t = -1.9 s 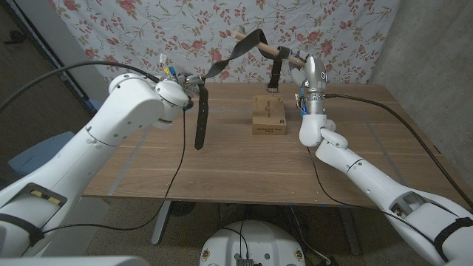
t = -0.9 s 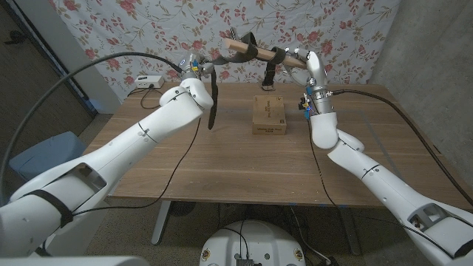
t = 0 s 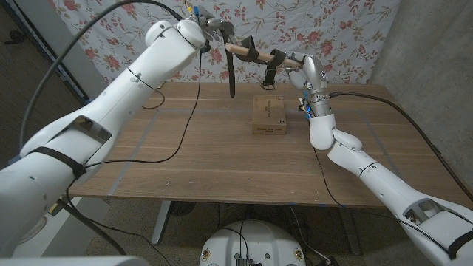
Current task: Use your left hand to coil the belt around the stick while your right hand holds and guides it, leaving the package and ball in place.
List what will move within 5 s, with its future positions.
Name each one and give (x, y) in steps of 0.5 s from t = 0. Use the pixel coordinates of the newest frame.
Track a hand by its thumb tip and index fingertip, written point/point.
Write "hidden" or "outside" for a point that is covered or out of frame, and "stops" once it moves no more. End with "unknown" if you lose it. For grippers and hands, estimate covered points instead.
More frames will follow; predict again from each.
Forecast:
black leather belt: (248, 52) (245, 47) (242, 42) (214, 80) (200, 117) (201, 123) (204, 122) (206, 122) (208, 122) (213, 123) (218, 124)
wooden stick with metal clips: (265, 56) (259, 55) (253, 53) (235, 75) (234, 79) (236, 77) (239, 76) (244, 76) (251, 76) (258, 79) (265, 84)
left robot hand: (225, 24)/(225, 30) outside outside outside outside outside (298, 2)/(289, 8) outside outside (265, 0)/(244, 0) (255, 2)/(238, 0)
right robot hand: (289, 69)/(288, 55) (283, 69)/(281, 54) (278, 68)/(274, 54) (261, 79)/(254, 67) (258, 81)/(250, 71) (260, 80)/(253, 70) (263, 80)/(257, 69) (265, 80)/(261, 71) (268, 81)/(265, 72) (274, 84)/(270, 76) (278, 90)/(277, 82)

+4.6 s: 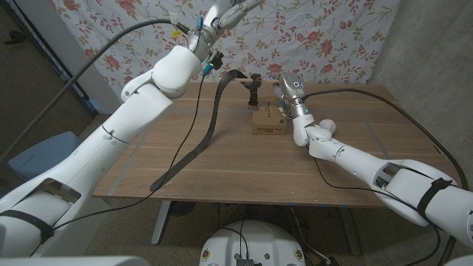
wooden stick with metal clips: (259, 79) (267, 86) (271, 91) (272, 95) (274, 96) (277, 93) (276, 92) (276, 92) (276, 90) (275, 94) (267, 102)
left robot hand: (265, 0)/(244, 0) (252, 3)/(236, 0) (247, 5)/(235, 0) (245, 6)/(234, 0) (242, 6)/(231, 0) (238, 6)/(227, 0) (232, 7)/(223, 0) (227, 8)/(219, 0) (223, 10)/(215, 0) stops
right robot hand: (275, 84)/(271, 77) (279, 91)/(279, 83) (282, 96)/(281, 87) (285, 100)/(284, 92) (285, 102)/(283, 91) (283, 102)/(285, 87) (286, 103)/(285, 85) (289, 104)/(284, 82) (290, 103)/(282, 78) (285, 100)/(281, 79) (270, 95)/(276, 75)

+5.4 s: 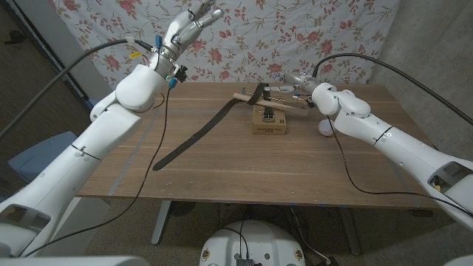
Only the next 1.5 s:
left robot hand: (222, 12)/(215, 0) (221, 14)/(216, 1) (218, 23)/(213, 9) (215, 35)/(210, 23)
right robot hand: (265, 89)/(274, 76) (265, 81)/(268, 74) (269, 69)/(271, 66) (279, 66)/(278, 58)

